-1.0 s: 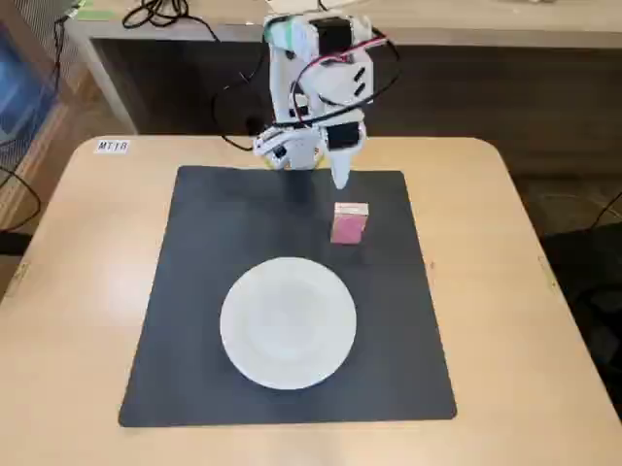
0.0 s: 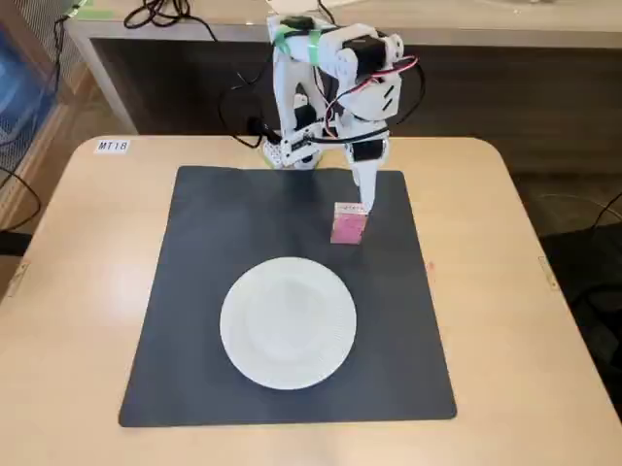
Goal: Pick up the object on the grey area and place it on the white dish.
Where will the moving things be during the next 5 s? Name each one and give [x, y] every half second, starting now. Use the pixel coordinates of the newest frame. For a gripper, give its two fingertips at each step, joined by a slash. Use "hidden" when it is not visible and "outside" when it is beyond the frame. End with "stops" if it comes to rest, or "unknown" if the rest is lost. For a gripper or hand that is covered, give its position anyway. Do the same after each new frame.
small pink box: [349, 223] [349, 223] [349, 223] [349, 223] [350, 223] [343, 235] [334, 250] [310, 267] [301, 285] [299, 291] [296, 295]
white robot gripper: [367, 212]/[362, 200] [363, 222]/[356, 201] [357, 225]/[352, 202] [348, 226]/[347, 211] [348, 226]/[348, 219] [341, 237]/[341, 229] [332, 250]/[331, 241] [308, 267]/[308, 257] [299, 286]/[298, 275] [297, 293]/[295, 283] [294, 297]/[292, 288]

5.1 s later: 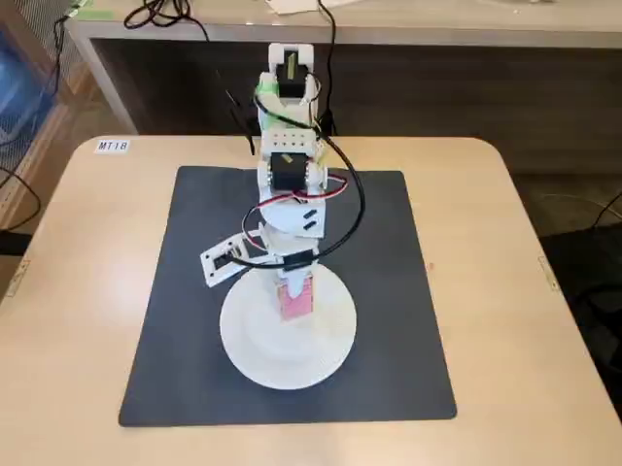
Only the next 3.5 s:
small pink box: [295, 296] [297, 302] [297, 304] [297, 307] [292, 298] [283, 280] stops
white robot gripper: [294, 298]/[292, 289] [299, 307]/[295, 296] [307, 317]/[294, 297] [315, 326]/[295, 297] [311, 307]/[293, 282] [300, 235]/[294, 223] [302, 187]/[301, 180] [293, 210]/[292, 204]

